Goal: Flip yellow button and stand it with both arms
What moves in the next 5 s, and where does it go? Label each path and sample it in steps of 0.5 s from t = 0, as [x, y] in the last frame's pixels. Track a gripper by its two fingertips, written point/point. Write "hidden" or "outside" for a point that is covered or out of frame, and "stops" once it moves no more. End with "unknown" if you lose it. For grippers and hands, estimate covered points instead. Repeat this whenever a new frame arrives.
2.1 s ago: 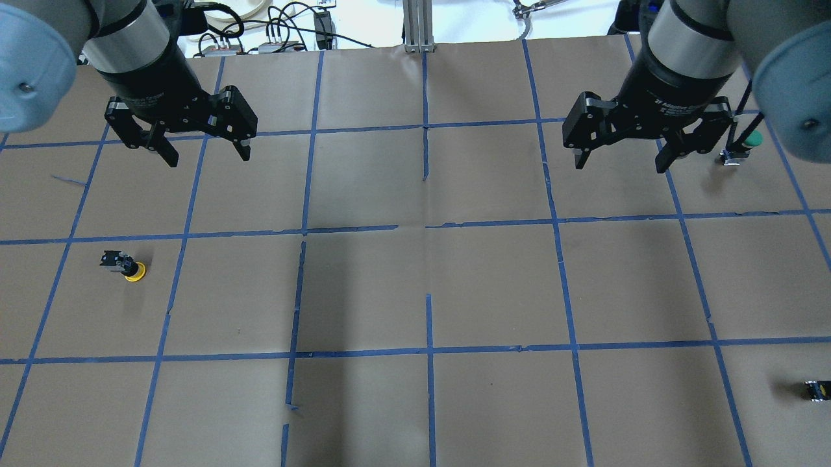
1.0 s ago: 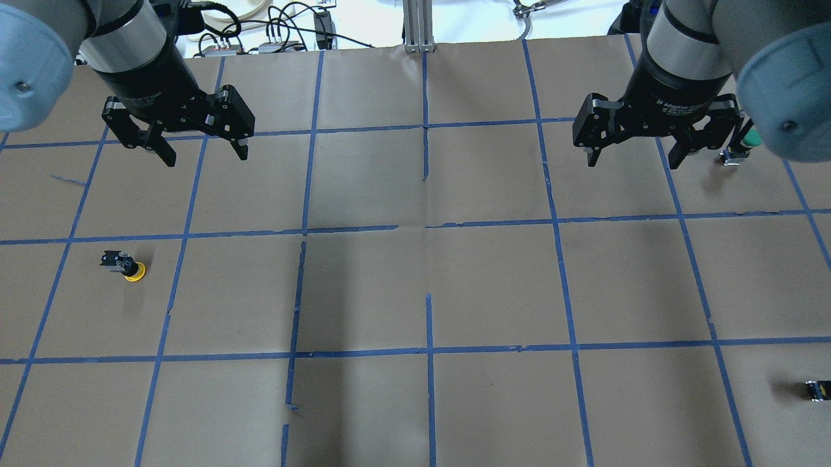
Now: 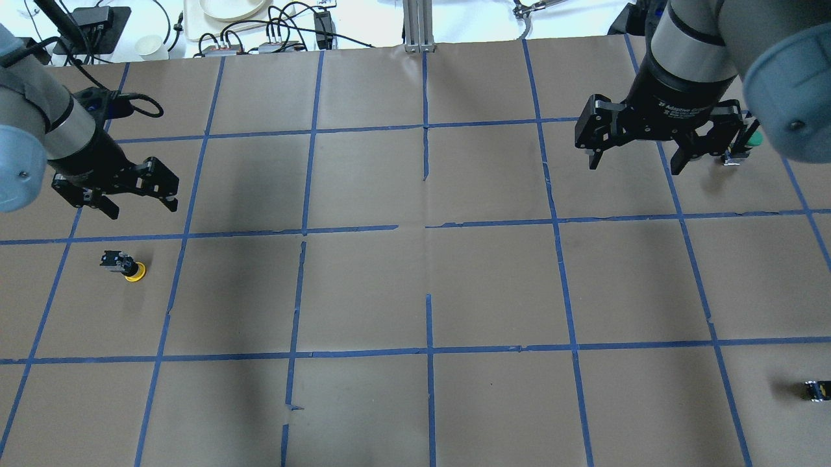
yellow push button: [123, 266] [123, 266] [123, 266] [123, 266] [124, 265] [125, 265] [212, 217] [329, 164] [443, 121] [478, 131] [488, 128]
robot's left gripper: [116, 217]/[171, 209] [76, 236]/[125, 235] [79, 252]/[123, 253] [93, 263]/[135, 263] [105, 266]/[129, 266] [112, 257]/[131, 258] [192, 216]/[208, 217] [320, 150]/[332, 142] [427, 122]/[438, 109] [467, 141]/[476, 125] [475, 138]/[481, 120]
robot's right gripper: [596, 163]/[672, 167] [560, 147]/[627, 180] [541, 128]/[599, 172] [529, 129]/[581, 180] [522, 127]/[566, 184] [515, 117]/[555, 177] [536, 90]/[565, 154] [516, 79]/[539, 147] [495, 69]/[512, 139] [496, 72]/[510, 139] [512, 102]/[530, 165]

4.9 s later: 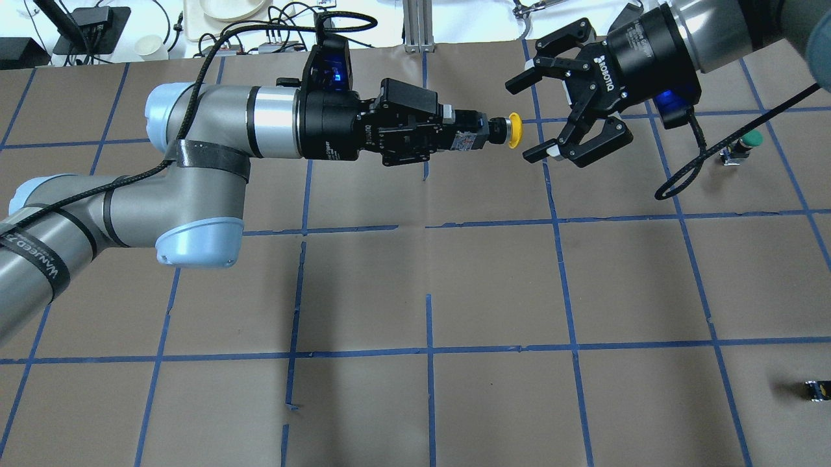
yellow push button: [487, 130] [490, 125] [490, 125] [490, 126] [491, 128] [492, 130] [494, 128] [498, 125] [548, 132] [634, 177] [700, 180]
robot's left gripper: [474, 140]/[481, 122] [476, 135]/[482, 116] [476, 135]/[483, 117] [477, 136]/[483, 118] [478, 139]/[484, 120] [478, 139]/[484, 121] [478, 141]/[484, 121] [465, 148]/[478, 105] [447, 136]/[471, 86] [389, 125]/[429, 81] [270, 142]/[327, 108]
robot's right gripper: [506, 92]/[523, 156] [515, 112]/[534, 175] [507, 103]/[525, 169] [491, 110]/[511, 176] [490, 115]/[507, 172] [489, 130]/[498, 159] [490, 129]/[499, 158] [492, 127]/[501, 156] [545, 124]/[558, 153] [626, 164]/[651, 178] [699, 156]/[719, 148]

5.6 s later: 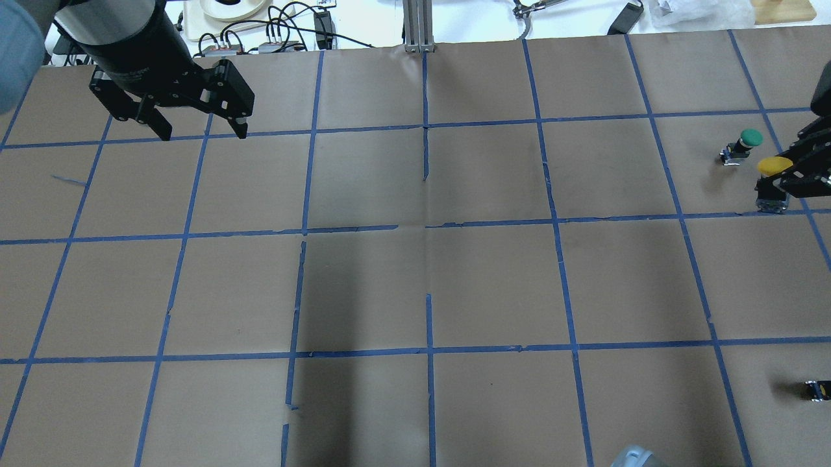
yellow push button: [773, 184] [778, 208] [779, 218] [779, 228] [784, 242] [778, 246] [775, 249] [774, 251] stops
robot's right gripper: [764, 181]/[772, 162] [773, 209]/[774, 188] [777, 218]/[777, 197] [776, 229]/[774, 207] [783, 243]/[781, 222] [778, 248]/[776, 227] [777, 250]/[774, 230] [779, 255]/[776, 226] [798, 252]/[793, 209] [828, 249]/[821, 205] outside

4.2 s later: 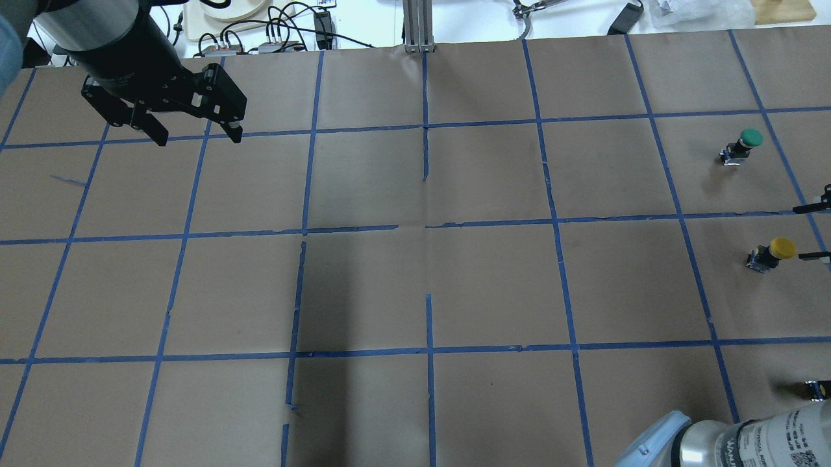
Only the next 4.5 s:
robot's right gripper: [804, 249]/[799, 207] outside [824, 199]/outside [723, 170]/[770, 151] [623, 179]/[689, 181] [575, 204]/[649, 204] [599, 219]/[680, 220] [623, 199]/[702, 208] [595, 176]/[671, 180] [594, 177]/[668, 179]

